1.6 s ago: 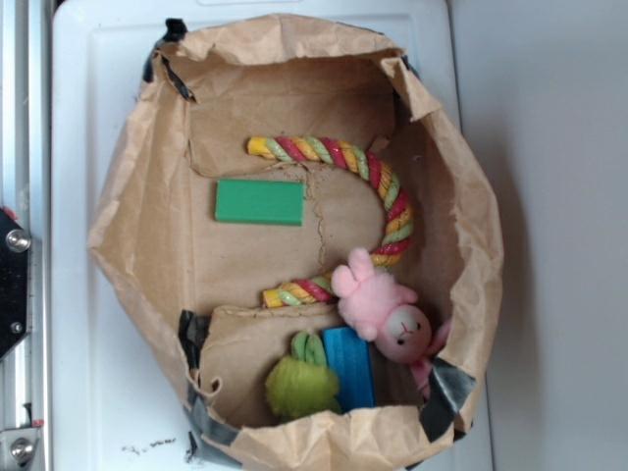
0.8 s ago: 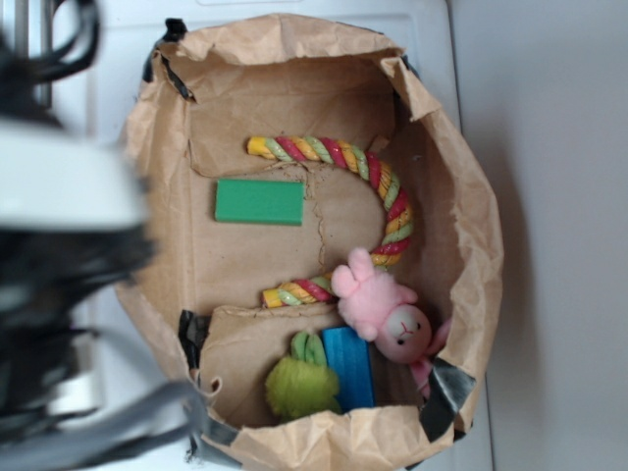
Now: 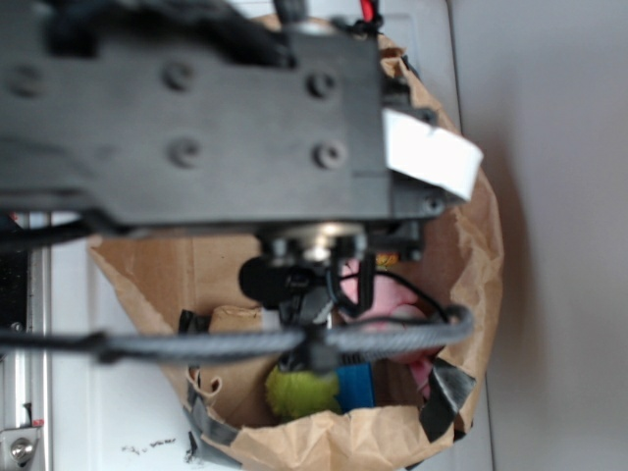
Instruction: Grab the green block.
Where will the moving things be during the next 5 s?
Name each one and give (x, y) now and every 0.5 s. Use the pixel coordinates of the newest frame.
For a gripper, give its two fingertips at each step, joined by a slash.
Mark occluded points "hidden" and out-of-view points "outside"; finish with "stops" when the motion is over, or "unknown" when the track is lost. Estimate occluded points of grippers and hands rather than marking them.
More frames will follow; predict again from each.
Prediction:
robot's right gripper: (314, 132)/(325, 253) (329, 139)/(336, 242) (323, 148)/(321, 246) (324, 148)/(321, 246) (310, 155)/(310, 249) (301, 155)/(300, 243) (304, 162)/(303, 246) (318, 159)/(315, 241) (328, 170)/(322, 249) (328, 184)/(324, 239) (329, 183)/(325, 236)

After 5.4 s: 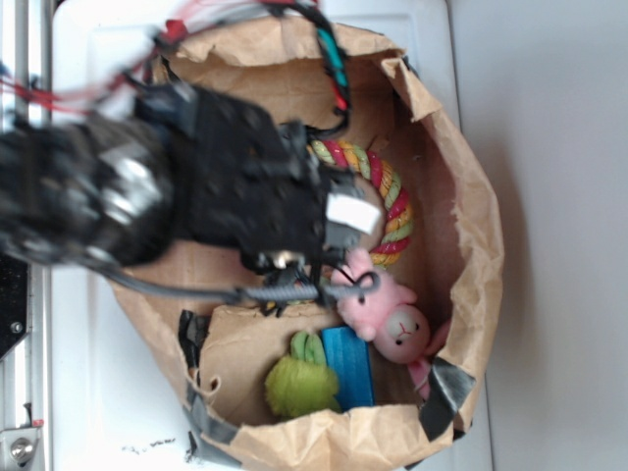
green block: hidden (256, 205) (256, 205) (256, 205) hidden hidden hidden hidden hidden hidden (241, 216)
robot's right gripper: (322, 171)/(321, 225) (314, 153)/(317, 184) (329, 146)/(332, 176) (331, 138)/(336, 195) (330, 154)/(330, 244) (331, 179)/(325, 263) (340, 196)/(328, 276) (337, 197)/(326, 269) (334, 208)/(326, 263) (335, 210)/(328, 265) (318, 188)/(314, 240)

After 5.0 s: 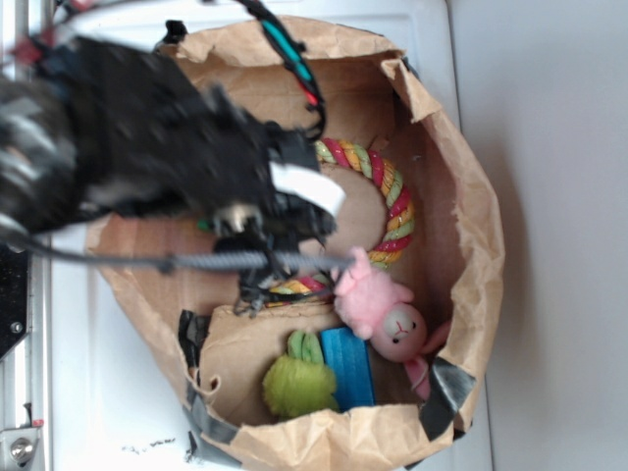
robot's right gripper: (318, 188)/(314, 240) (308, 181)/(307, 208) (313, 168)/(311, 207) (322, 170)/(315, 250) (318, 186)/(307, 268) (320, 198)/(305, 278) (302, 206)/(287, 287) (300, 177)/(286, 264) (311, 178)/(297, 265) (325, 180)/(309, 262) (332, 185)/(312, 265)

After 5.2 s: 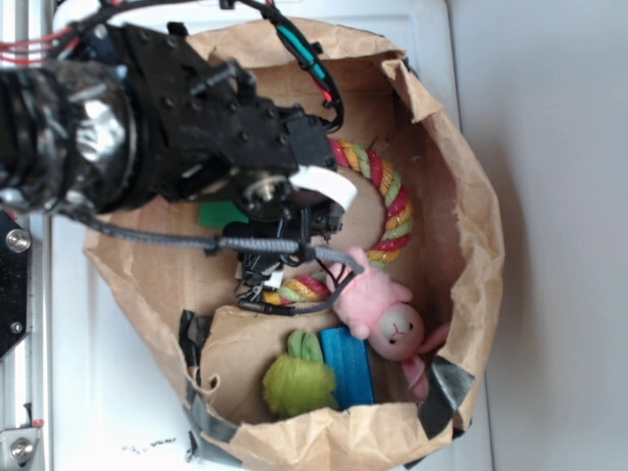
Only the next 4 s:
green block: (242, 209) (242, 209) (239, 225) (235, 241) (235, 241) (235, 241) (237, 242) (238, 242) (251, 236)
robot's right gripper: (331, 199)/(309, 277) (327, 208)/(304, 285) (296, 209)/(274, 288) (293, 202)/(269, 284) (302, 191)/(279, 273) (304, 212)/(277, 289) (305, 215)/(278, 289) (306, 224)/(286, 284) (303, 205)/(287, 266)

